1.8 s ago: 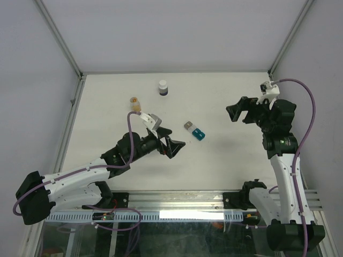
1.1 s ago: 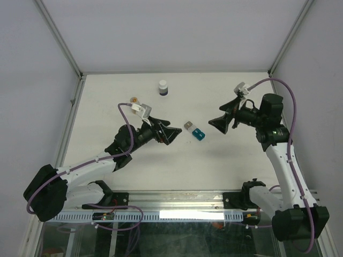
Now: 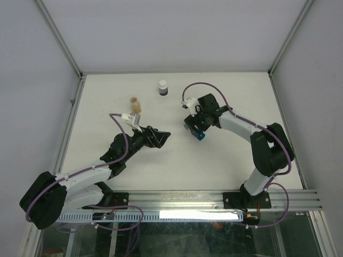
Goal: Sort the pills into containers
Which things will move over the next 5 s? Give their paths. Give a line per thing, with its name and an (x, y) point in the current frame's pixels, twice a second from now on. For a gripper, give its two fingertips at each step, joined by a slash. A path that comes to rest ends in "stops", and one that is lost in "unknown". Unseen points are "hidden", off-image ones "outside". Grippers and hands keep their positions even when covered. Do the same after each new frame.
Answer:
teal and grey pill organizer: (195, 131) (195, 131) (192, 137) (192, 146) (192, 151) stops
robot's left gripper: (157, 129)/(170, 132) (157, 130)/(169, 133) (158, 130)/(170, 133) (157, 131)/(168, 136) (160, 134)/(171, 140) (160, 137)/(171, 143) (160, 140)/(170, 144) (169, 136)/(176, 139) (176, 144)/(181, 144) (179, 147)/(183, 148) (181, 148)/(183, 148)
robot's right gripper: (192, 133)/(200, 124) (194, 137)/(200, 130) (194, 140)/(198, 134) (195, 151)/(196, 145) (197, 158)/(197, 146) (196, 148)/(197, 136) (199, 146)/(199, 143) (199, 149)/(199, 147) stops

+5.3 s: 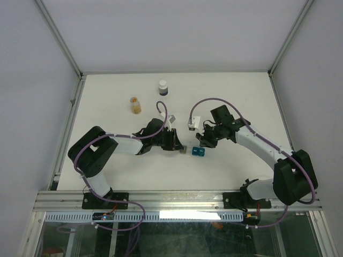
robot's left gripper: (181, 148)/(183, 148) (181, 148)/(184, 148) (177, 146)/(181, 147) (169, 145)/(174, 146) (169, 143)/(173, 145) (169, 145)/(173, 145) (170, 146)/(176, 146) (177, 150)/(179, 147) (179, 148)/(181, 147) (181, 149)/(181, 148) (180, 151)/(181, 151)
robot's right gripper: (200, 146)/(200, 144) (200, 149)/(200, 147) (193, 154)/(195, 139) (191, 156)/(193, 142) (190, 156)/(192, 143) (188, 156)/(189, 146) (187, 153)/(188, 146) (185, 152)/(186, 145) (184, 154)/(185, 146) (186, 154)/(186, 147) (188, 152)/(190, 142)

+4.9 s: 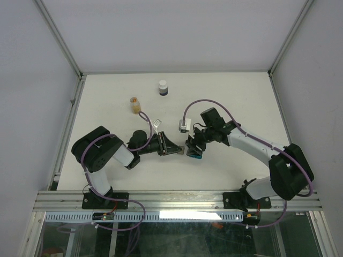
teal and grey pill organizer: (190, 153) (189, 154) (188, 151) (187, 143) (183, 142) stops
clear bottle of yellow pills: (136, 105) (136, 105) (136, 105) (136, 105) (136, 105) (136, 105) (136, 105) (138, 106) (146, 107) (160, 116) (169, 126)
robot's left gripper: (181, 150)/(182, 149) (180, 152)/(181, 151) (180, 151)/(182, 151) (178, 139)/(180, 138) (167, 137)/(174, 134) (150, 107)/(166, 108) (124, 90)/(143, 88) (131, 103)/(144, 103) (137, 105)/(145, 105) (155, 112)/(163, 112) (160, 116)/(167, 117)
robot's right gripper: (187, 154)/(188, 145) (189, 145)/(192, 138) (190, 142)/(194, 135) (200, 132)/(207, 120) (201, 134)/(207, 122) (202, 128)/(208, 115) (202, 130)/(207, 119) (204, 128)/(208, 117) (205, 128)/(208, 116) (203, 133)/(205, 119) (201, 135)/(203, 120)

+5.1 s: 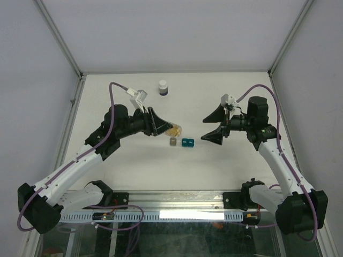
clear bottle of yellow pills: (172, 129) (180, 136) (188, 137) (192, 137) (193, 137) (195, 138) (206, 130) (209, 131) (207, 133) stops
robot's left gripper: (167, 124)/(172, 125) (174, 130)/(178, 131) (187, 133)/(192, 133) (190, 132)/(195, 132) (190, 133)/(195, 133) (186, 127)/(194, 131) (194, 113)/(196, 137) (197, 118)/(193, 136) (200, 122)/(197, 139) (202, 124)/(199, 137) (202, 125)/(200, 133)
robot's right gripper: (201, 137)/(202, 121) (199, 144)/(199, 126) (190, 146)/(191, 128) (187, 144)/(188, 133) (187, 146)/(189, 135) (190, 147)/(190, 137) (202, 141)/(202, 131) (206, 142)/(205, 131) (203, 144)/(202, 134) stops

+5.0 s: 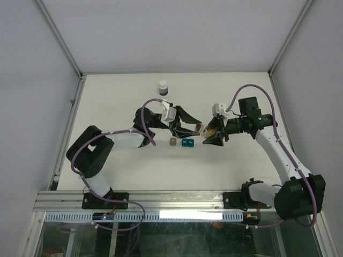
clear bottle of yellow pills: (206, 131) (206, 129) (209, 124) (210, 118) (209, 120) (208, 123) (206, 127) (206, 128) (206, 128) (206, 127) (208, 122)
robot's left gripper: (202, 124)/(200, 133) (204, 124)/(203, 131) (207, 114)/(208, 120) (209, 108)/(212, 112) (197, 106)/(205, 119) (195, 113)/(197, 132) (199, 118)/(200, 133) (203, 120)/(203, 130) (204, 118)/(205, 129) (204, 122)/(205, 128) (206, 114)/(208, 118)
robot's right gripper: (203, 142)/(202, 132) (203, 141)/(203, 131) (206, 133)/(208, 124) (208, 127)/(211, 118) (206, 130)/(208, 122) (205, 136)/(206, 127) (203, 139)/(204, 130) (202, 140)/(203, 131) (203, 140)/(203, 131) (203, 140)/(205, 131) (205, 133)/(208, 124)

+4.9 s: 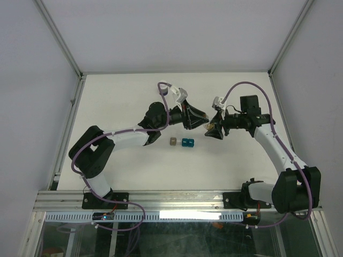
clear bottle of yellow pills: (208, 123) (207, 121) (208, 122) (206, 127) (204, 131) (204, 132) (207, 127) (210, 120) (209, 122) (208, 124) (206, 129)
robot's left gripper: (205, 114)/(208, 119) (205, 111)/(209, 117) (196, 107)/(203, 122) (194, 125)/(192, 144) (197, 123)/(196, 138) (200, 127)/(200, 135) (204, 119)/(205, 124) (205, 111)/(212, 117) (197, 107)/(208, 118) (190, 109)/(191, 124) (198, 120)/(198, 138)
robot's right gripper: (205, 134)/(207, 125) (205, 132)/(208, 124) (205, 133)/(208, 125) (205, 139)/(206, 130) (202, 144)/(202, 135) (202, 144)/(202, 135) (205, 136)/(207, 127) (207, 131)/(211, 123) (206, 133)/(209, 125) (206, 136)/(208, 128) (204, 141)/(204, 133)

